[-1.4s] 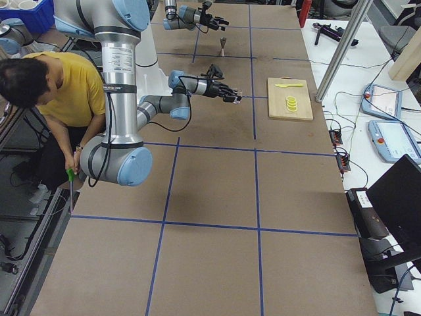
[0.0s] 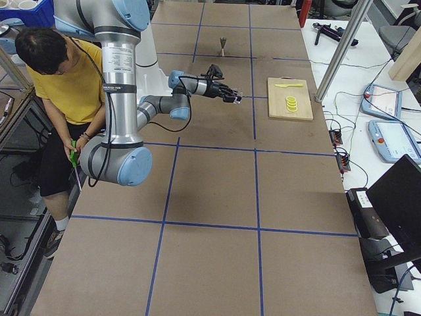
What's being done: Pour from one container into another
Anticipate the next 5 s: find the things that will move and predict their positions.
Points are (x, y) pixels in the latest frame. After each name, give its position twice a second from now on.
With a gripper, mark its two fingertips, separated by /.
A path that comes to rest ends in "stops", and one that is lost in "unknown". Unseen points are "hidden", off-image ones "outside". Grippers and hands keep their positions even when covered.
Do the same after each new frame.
small clear glass cup: (238, 96) (238, 96) (238, 96) (237, 99) (236, 106) (234, 113) (232, 125) (230, 136) (225, 142) (223, 143) (222, 144)
robot's left gripper: outside/(252, 5) outside outside outside stops
robot's right gripper: (238, 95)/(241, 100) (238, 95)/(241, 100) (238, 95)/(241, 100) (237, 95)/(241, 100) (236, 96)/(239, 102) (234, 110)/(236, 118) (235, 128)/(237, 135) (231, 134)/(232, 141) (226, 139)/(227, 146) (225, 140)/(226, 147) (224, 141)/(224, 148)

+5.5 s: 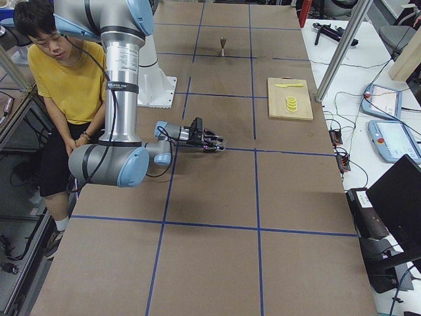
robot's right gripper: (223, 141)/(224, 148) (223, 140)/(224, 149) (221, 137)/(222, 150) (222, 136)/(223, 150) (229, 133)/(230, 147) (240, 138)/(242, 153) (244, 162)/(250, 179) (239, 189)/(244, 210) (224, 198)/(227, 222) (211, 209)/(212, 233) (204, 213)/(203, 237)

